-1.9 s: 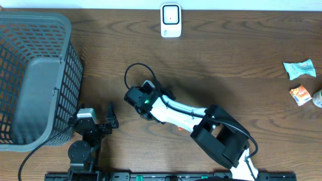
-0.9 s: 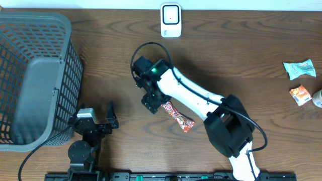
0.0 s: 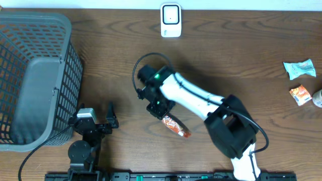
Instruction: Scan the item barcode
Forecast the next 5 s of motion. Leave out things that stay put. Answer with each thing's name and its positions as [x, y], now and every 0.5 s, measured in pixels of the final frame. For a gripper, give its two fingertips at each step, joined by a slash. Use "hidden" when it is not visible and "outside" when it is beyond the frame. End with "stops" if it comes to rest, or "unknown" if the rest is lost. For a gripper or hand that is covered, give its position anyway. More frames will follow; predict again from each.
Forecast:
red-orange candy bar: [174, 125] [168, 116] [169, 114] [172, 110] [172, 110] [172, 111] [174, 105] [175, 100] [175, 100] [176, 101] [178, 103]
robot's right gripper: [160, 116]/[160, 116] [159, 107]/[159, 107] [163, 104]/[164, 104] [171, 91]/[180, 88] [177, 87]/[177, 87] [163, 97]/[163, 97] [171, 90]/[171, 90] [180, 76]/[180, 76] [171, 86]/[171, 86] [171, 86]/[171, 86] [172, 91]/[172, 91]

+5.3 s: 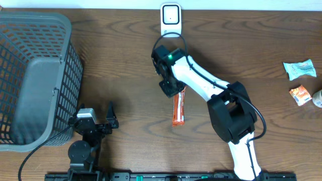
red-orange candy bar: [179, 106] [179, 106] [184, 100] [185, 99] [185, 99] [183, 99] [182, 101] [182, 103] [183, 102] [186, 99] [188, 97]
robot's right gripper: [175, 92]/[175, 92] [176, 92]/[176, 92] [168, 100]/[186, 89] [170, 91]/[187, 80] [187, 91]/[192, 88] [185, 93]/[197, 85] [184, 95]/[198, 86] [179, 98]/[185, 94] [178, 96]/[182, 93] [173, 96]/[187, 86] [173, 88]/[185, 81]

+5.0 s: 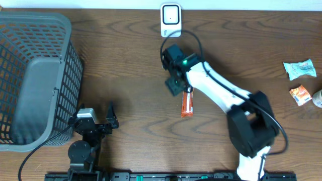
red-orange candy bar: [188, 97] [188, 97] [187, 96] [186, 96] [190, 95] [195, 94] [196, 71] [199, 45] [200, 21] [197, 8] [194, 11]
robot's right gripper: [173, 88]/[185, 81] [175, 92]/[196, 91] [184, 93]/[201, 98] [186, 96]/[186, 96] [192, 90]/[192, 90] [192, 93]/[192, 93] [198, 104]/[198, 104] [215, 85]/[215, 85] [199, 22]/[199, 22] outside [186, 13]/[186, 13]

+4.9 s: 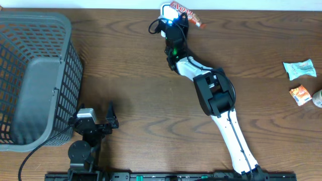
red-orange candy bar: [187, 14] [220, 1] hidden hidden hidden [282, 85] stops
robot's right gripper: [185, 13]/[185, 13] outside [304, 45]/[304, 45] [287, 74]/[287, 74] [264, 62]/[288, 53] [200, 56]/[228, 45] [207, 46]/[242, 43] [255, 35]/[287, 42] [255, 88]/[284, 94] [246, 98]/[273, 103] [243, 100]/[271, 104]

